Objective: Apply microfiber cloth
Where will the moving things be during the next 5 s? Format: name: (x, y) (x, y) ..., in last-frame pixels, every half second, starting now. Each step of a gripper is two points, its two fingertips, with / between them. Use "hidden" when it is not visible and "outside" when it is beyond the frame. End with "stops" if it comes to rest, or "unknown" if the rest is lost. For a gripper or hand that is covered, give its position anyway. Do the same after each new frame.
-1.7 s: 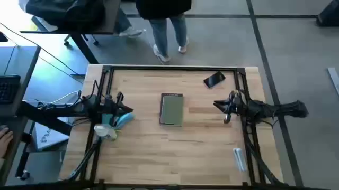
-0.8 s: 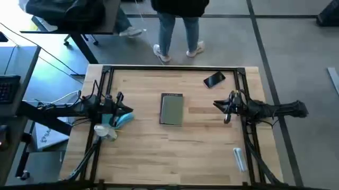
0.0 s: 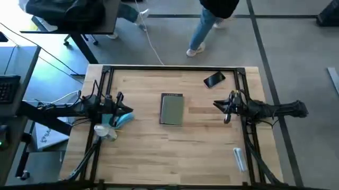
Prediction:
phone with pink case: (215, 80) (215, 80) (215, 80) (215, 80) (215, 80) (215, 80) (212, 83) (203, 94) (197, 110) (201, 119) (202, 122)
left gripper: (133, 110)/(133, 109) (133, 110)/(133, 109) (133, 110)/(133, 109) (133, 110)/(133, 109) (133, 110)/(133, 109) (133, 110)/(133, 109) (131, 105)/(131, 104) (131, 94)/(131, 92) (142, 95)/(141, 93) (167, 101)/(167, 100) (188, 105)/(188, 104)
right gripper: (213, 101)/(213, 104) (214, 102)/(214, 104) (215, 102)/(215, 105) (214, 98)/(215, 101) (212, 90)/(214, 95) (211, 83)/(213, 89) (209, 83)/(211, 88) (202, 93)/(204, 97) (197, 112)/(199, 114) (201, 124)/(203, 125) (203, 129)/(205, 130)

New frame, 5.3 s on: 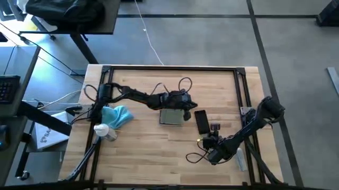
phone with pink case: (202, 122) (202, 122) (202, 121) (203, 120) (203, 120) (203, 120) (206, 117) (199, 115) (189, 113) (179, 109) (177, 106)
left gripper: (198, 106)/(198, 105) (202, 106)/(202, 105) (202, 111)/(202, 109) (203, 114)/(203, 111) (202, 115)/(202, 111) (201, 116)/(202, 113) (190, 110)/(190, 109) (176, 112)/(175, 110) (163, 109)/(163, 106) (153, 101)/(153, 95) (152, 99)/(153, 93)
right gripper: (203, 131)/(206, 131) (203, 131)/(206, 130) (202, 128)/(204, 128) (202, 127)/(205, 126) (204, 124)/(201, 125) (205, 123)/(202, 125) (208, 119)/(206, 120) (203, 116)/(201, 118) (192, 112)/(191, 115) (181, 108)/(180, 111) (179, 105)/(178, 108)

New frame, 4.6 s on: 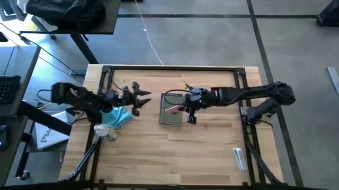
phone with pink case: (177, 109) (177, 106) (177, 103) (174, 101) (170, 99) (164, 97) (159, 96) (159, 96) (161, 97) (162, 98) (165, 100)
left gripper: (151, 99)/(151, 93) (153, 99)/(153, 93) (154, 100)/(154, 93) (154, 100)/(156, 93) (153, 100)/(155, 92) (150, 99)/(151, 91) (147, 98)/(147, 89) (148, 97)/(145, 90) (151, 97)/(149, 91) (157, 98)/(156, 93) (162, 99)/(160, 95)
right gripper: (179, 107)/(178, 110) (179, 104)/(178, 107) (179, 101)/(178, 105) (176, 99)/(175, 103) (172, 97)/(171, 101) (167, 95)/(165, 100) (162, 93)/(161, 98) (159, 93)/(159, 99) (162, 94)/(161, 101) (167, 95)/(166, 104) (170, 98)/(169, 107)

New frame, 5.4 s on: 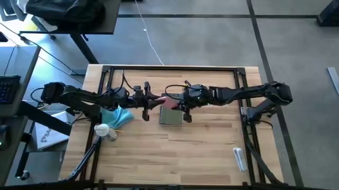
left gripper: (166, 101)/(164, 97) (166, 103)/(164, 99) (166, 104)/(164, 100) (166, 105)/(164, 100) (165, 107)/(164, 102) (164, 107)/(162, 103) stops

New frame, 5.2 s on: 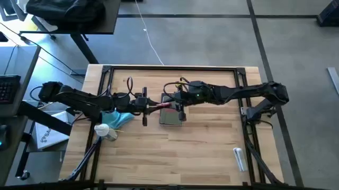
phone with pink case: (163, 106) (163, 105) (169, 105) (175, 105) (179, 104) (179, 104) (178, 104) (177, 103) (178, 103) (180, 101) (182, 98)
small bottle with white cap: (106, 132) (106, 132) (106, 132) (106, 132) (106, 132) (106, 132) (106, 132) (106, 132) (115, 133) (131, 130) (136, 123)
left gripper: (164, 107)/(162, 104) (164, 107)/(162, 103) (145, 108)/(145, 103) (127, 110)/(128, 103) (111, 113)/(114, 105) (108, 120)/(113, 114) (104, 127)/(111, 122) (102, 133)/(110, 129) (109, 133)/(117, 128) (123, 130)/(131, 124) (130, 122)/(138, 117)
right gripper: (166, 101)/(167, 107) (166, 101)/(167, 107) (171, 102)/(171, 106) (176, 102)/(175, 106) (179, 103)/(178, 106) (179, 102)/(178, 106) (178, 102)/(177, 105) (177, 101)/(177, 105) (178, 101)/(178, 105) (181, 99)/(180, 102) (183, 96)/(182, 99)

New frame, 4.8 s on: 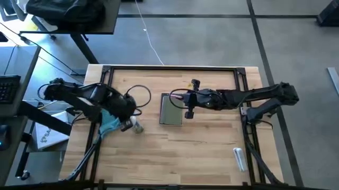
phone with pink case: (181, 98) (183, 98) (183, 103) (179, 103) (178, 99) (178, 98) (174, 94) (167, 89) (164, 84) (163, 83) (161, 82)
small bottle with white cap: (135, 125) (137, 121) (139, 118) (139, 114) (138, 111) stops
left gripper: (129, 124)/(137, 119) (132, 119)/(141, 115) (133, 115)/(142, 111) (133, 112)/(142, 107) (132, 109)/(141, 105) (131, 108)/(141, 104) (133, 105)/(141, 99) (137, 100)/(142, 92) (142, 96)/(142, 88) (142, 96)/(140, 81) (142, 96)/(139, 74)
right gripper: (182, 96)/(181, 99) (184, 96)/(183, 100) (184, 101)/(183, 104) (181, 101)/(179, 104) (179, 96)/(178, 99) (179, 95)/(178, 98) (174, 90)/(172, 92) (166, 83)/(164, 87) (164, 78)/(162, 81) stops

